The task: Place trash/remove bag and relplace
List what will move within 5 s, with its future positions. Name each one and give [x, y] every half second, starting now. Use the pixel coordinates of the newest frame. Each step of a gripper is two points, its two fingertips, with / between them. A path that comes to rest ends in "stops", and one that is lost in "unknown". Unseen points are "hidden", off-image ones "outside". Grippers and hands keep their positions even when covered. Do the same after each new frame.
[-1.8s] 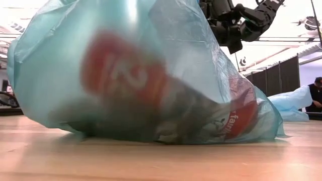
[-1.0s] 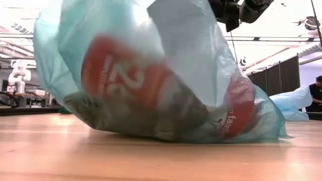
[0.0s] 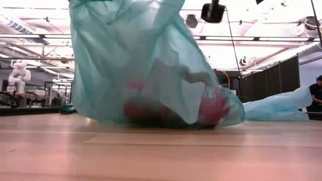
teal trash bag containing trash: [144, 68] [137, 64] [137, 63] [137, 62] [137, 61] [148, 63] [163, 65] [167, 65] [167, 69] stops
robot's left gripper: outside [75, 1]/[75, 1] [74, 8]/[74, 8] [65, 19]/[65, 19] [61, 22]/[61, 22] [78, 22]/[78, 22] [119, 3]/[119, 3] outside [135, 5]/[135, 5] stops
robot's right gripper: outside outside [188, 5]/[188, 5] outside [185, 1]/[185, 1] [196, 1]/[196, 1] outside outside [208, 9]/[209, 17] [209, 14]/[212, 29] [193, 33]/[195, 45]

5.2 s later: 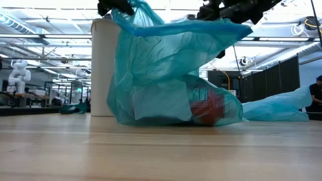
teal trash bag containing trash: [168, 69] [168, 70] [167, 69] [166, 69] [166, 69] [165, 68] [165, 67] [165, 67] [165, 67] [165, 67] [164, 64]
robot's left gripper: [134, 6]/[134, 6] [134, 6]/[134, 6] outside outside outside outside outside [137, 14]/[145, 0] [134, 23]/[142, 10] [138, 23]/[144, 11] [147, 13]/[148, 12]
robot's right gripper: [185, 32]/[188, 43] [183, 45]/[184, 47] [184, 44]/[184, 44] [184, 44]/[184, 44] [184, 44]/[184, 44] [185, 36]/[185, 36] [188, 36]/[188, 36] [189, 35]/[189, 35] stops

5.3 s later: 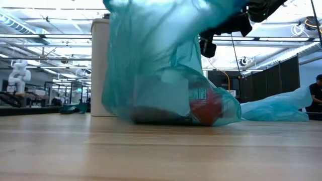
teal trash bag containing trash: [164, 61] [170, 60] [177, 59] [170, 61] [167, 62] [167, 62] [168, 63] [168, 63] stops
robot's right gripper: [186, 27]/[186, 27] [196, 2]/[196, 2] outside outside/[213, 1] [221, 12]/[219, 26] [221, 7]/[218, 20] [216, 10]/[214, 23] [207, 19]/[206, 31] [200, 19]/[198, 32] [199, 24]/[199, 24] [199, 24]/[199, 24]

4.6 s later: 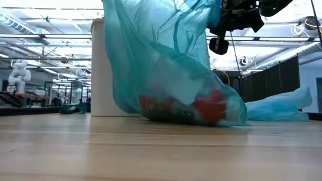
teal trash bag containing trash: [167, 62] [165, 63] [164, 63] [164, 63] [165, 63] [167, 62] [159, 58] [151, 51] [174, 45] [158, 51] [147, 46]
robot's right gripper: [199, 24]/[199, 24] [199, 24]/[199, 24] [199, 24]/[199, 24] [199, 24]/[199, 24] [199, 24]/[199, 24] [199, 29]/[199, 29] [210, 53]/[210, 53] [205, 40]/[205, 40] outside [202, 15]/[202, 15] [216, 56]/[216, 56]

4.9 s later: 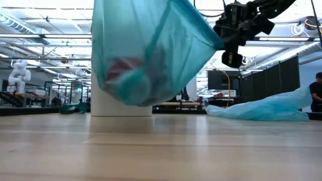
teal trash bag containing trash: [148, 45] [142, 51] [178, 59] [195, 61] [192, 66] [189, 70] [187, 71] [186, 71] stops
robot's right gripper: [213, 53]/[213, 53] [204, 36]/[204, 36] outside outside outside outside outside outside outside outside outside

